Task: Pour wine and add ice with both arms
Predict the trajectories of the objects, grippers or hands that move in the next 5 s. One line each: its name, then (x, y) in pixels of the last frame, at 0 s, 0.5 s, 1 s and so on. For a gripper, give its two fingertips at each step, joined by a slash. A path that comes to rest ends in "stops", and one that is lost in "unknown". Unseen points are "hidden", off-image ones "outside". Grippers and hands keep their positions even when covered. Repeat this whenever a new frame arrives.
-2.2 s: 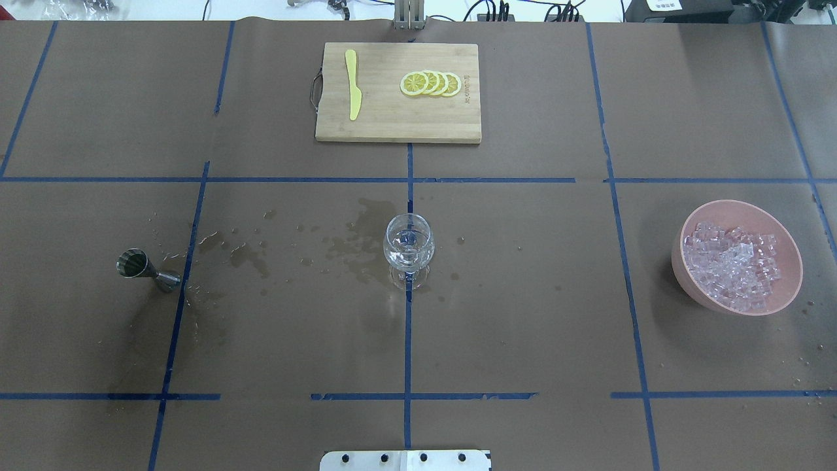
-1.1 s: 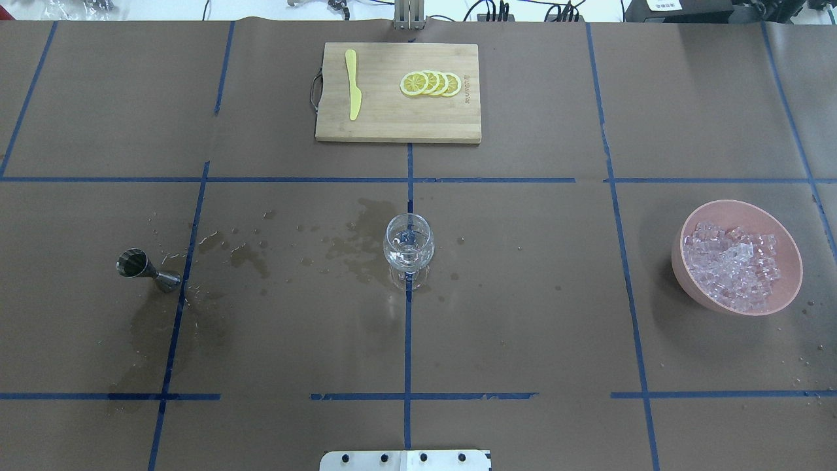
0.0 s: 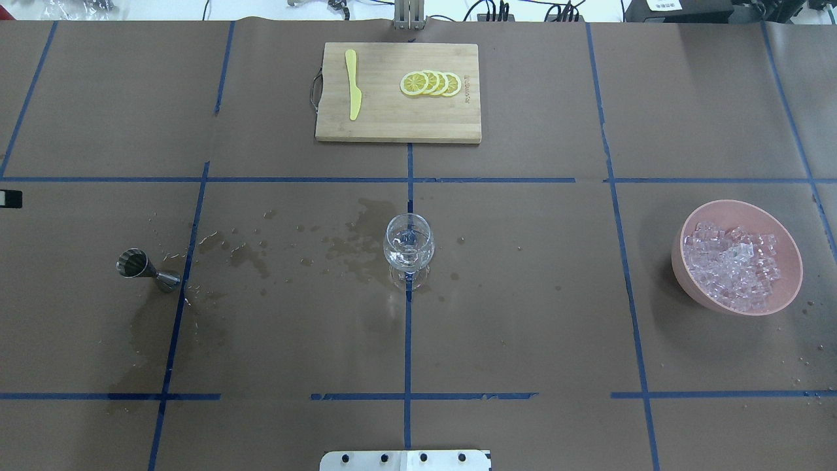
robot's left gripper: outside/(22, 201) (19, 244)/(77, 242) (62, 295)/(120, 287) (75, 309)/(133, 301) (88, 301)/(145, 294) (115, 292)/(169, 287) (127, 290)/(179, 286) (134, 287)/(186, 283) (130, 275)/(180, 270) (131, 271)/(175, 266) (138, 269)/(174, 265)

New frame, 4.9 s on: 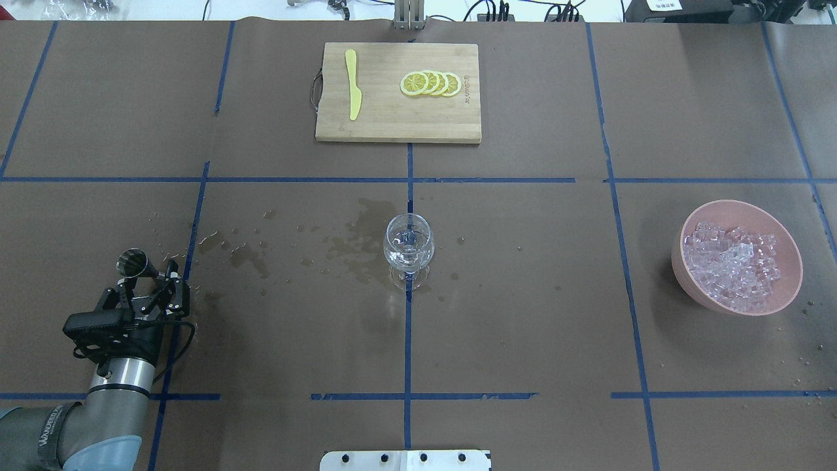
steel jigger: (148, 272) (148, 272) (148, 276) (147, 269) (142, 253) (147, 237) (154, 221) (160, 204) (170, 194) (189, 184) (228, 182)
robot's left gripper: (135, 270)/(174, 266) (141, 268)/(172, 264) (146, 264)/(166, 262) (151, 258)/(163, 257) (145, 242)/(158, 240) (146, 221)/(158, 219) (150, 199)/(163, 198) (163, 188)/(176, 188) (176, 178)/(190, 179) (197, 167)/(212, 169) (237, 167)/(252, 169)
robot's right gripper: outside outside outside outside outside outside outside outside outside (829, 159)/outside outside

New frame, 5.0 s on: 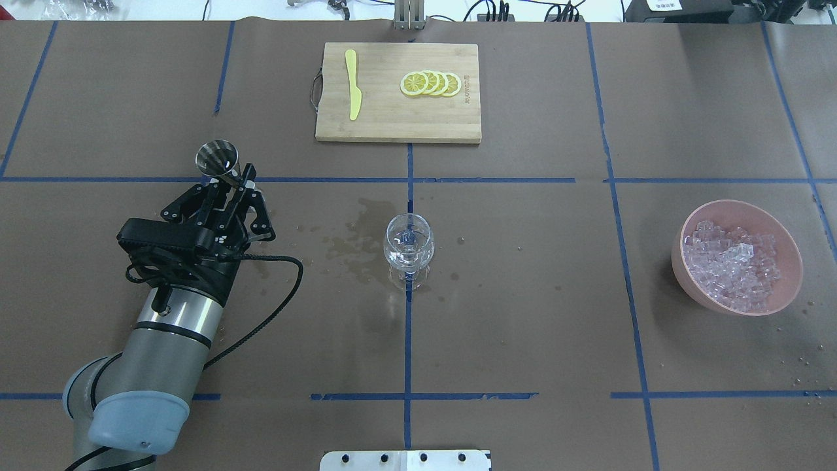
steel jigger: (230, 182) (265, 187) (294, 187) (315, 200) (332, 216) (346, 229) (352, 231) (358, 228) (360, 219) (360, 212) (359, 209)
robot's left gripper: (239, 167)/(253, 170) (268, 172)/(283, 176) (293, 170)/(308, 174) (315, 188)/(330, 192) (331, 200)/(346, 204) (343, 218)/(357, 223) (347, 219)/(360, 226) (350, 217)/(362, 224) (351, 204)/(361, 212) (352, 194)/(361, 203) (353, 190)/(360, 199)
robot's right gripper: outside outside outside outside outside outside (832, 152)/outside (823, 160)/outside (815, 163)/outside stops

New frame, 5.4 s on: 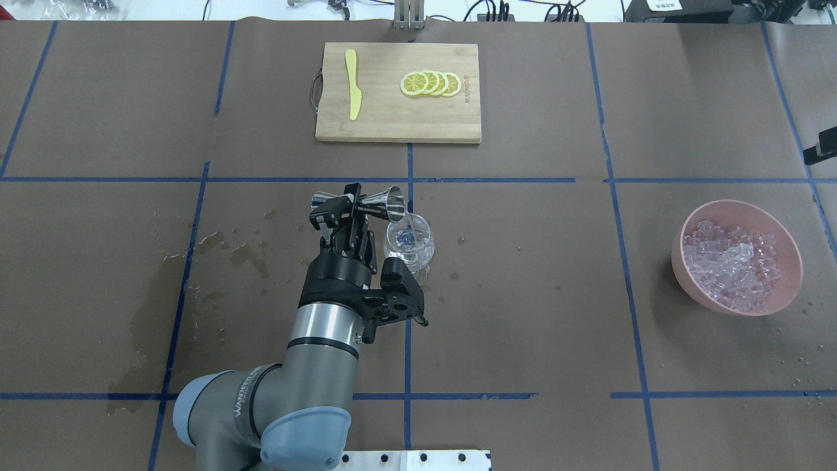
steel jigger: (358, 205) (358, 202) (358, 201) (360, 201) (361, 201) (362, 200) (340, 198) (317, 195) (265, 193) (178, 191) (91, 171)
robot's left gripper: (355, 188)/(360, 198) (356, 185)/(359, 194) (357, 183)/(359, 193) (359, 185)/(360, 195) (358, 183)/(362, 193) (354, 182)/(363, 191) (343, 182)/(356, 189) (332, 182)/(345, 188) (281, 181)/(295, 188) (184, 177)/(198, 184) (101, 164)/(115, 171)
robot's right gripper: (802, 163)/outside (800, 163)/outside (797, 163)/outside (796, 163)/outside (795, 164)/outside (794, 164)/outside (792, 164)/outside (786, 166)/outside (783, 168)/outside (776, 178)/(830, 183) (755, 212)/(809, 214)

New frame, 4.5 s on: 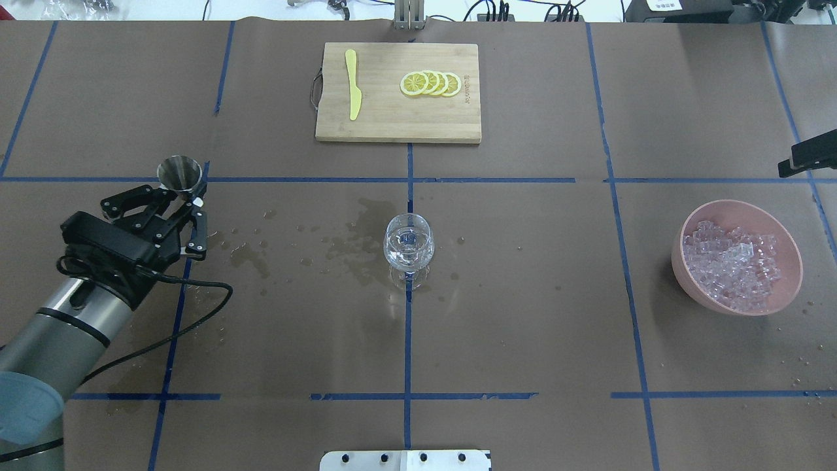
steel jigger: (184, 192) (97, 173) (34, 163) (20, 166) (6, 168) (9, 171) (12, 174) (14, 175) (15, 176) (20, 183) (33, 199)
robot's left gripper: (190, 178)/(203, 185) (107, 165)/(122, 172) (43, 160)/(57, 166) (11, 151)/(26, 155) (9, 149)/(23, 152) (16, 153)/(30, 156) (20, 156)/(34, 159) (23, 158)/(37, 161) (25, 158)/(39, 161) (25, 165)/(38, 167) (24, 176)/(37, 176)
robot's right gripper: (777, 176)/(831, 181) (757, 210)/(811, 212) (734, 236)/(787, 236) (725, 243)/(779, 242) (716, 245)/(767, 244) (708, 255)/(755, 253) (713, 259)/(756, 258) (719, 261)/(750, 260) (727, 259)/(739, 259) (733, 251)/(745, 251) (730, 246)/(742, 246)

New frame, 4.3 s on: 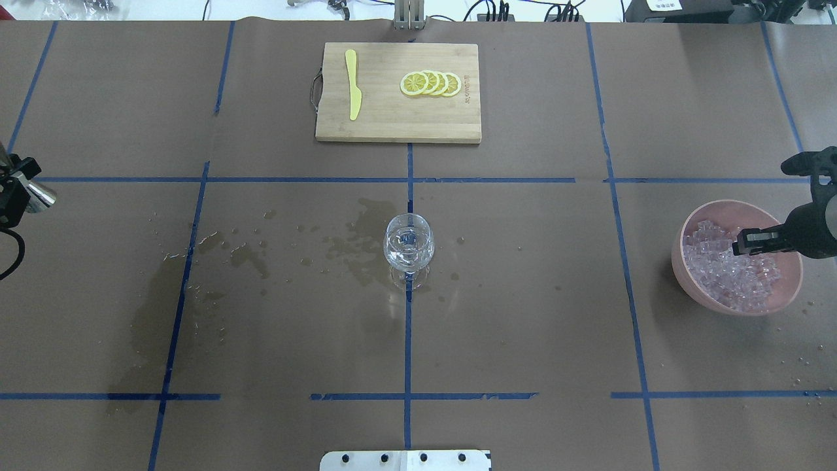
steel jigger: (16, 178) (29, 194) (42, 209) (64, 225) (97, 241) (129, 257) (141, 262) (143, 263) (143, 263) (149, 268) (150, 270)
clear ice cube: (739, 247) (737, 243) (735, 238) (729, 230) (719, 219) (711, 211) stops
robot's left gripper: (26, 161)/(39, 164) (25, 173)/(37, 174) (44, 193)/(56, 193) (81, 221)/(93, 220) (113, 235)/(125, 234) (139, 250)/(150, 250) (148, 254)/(160, 254) (148, 254)/(159, 254) (149, 255)/(160, 255) (142, 256)/(166, 257) (129, 262)/(177, 264)
robot's right gripper: (731, 253)/(743, 253) (731, 247)/(743, 247) (729, 244)/(741, 244) (722, 236)/(734, 237) (711, 225)/(722, 227) (703, 218)/(714, 220) stops

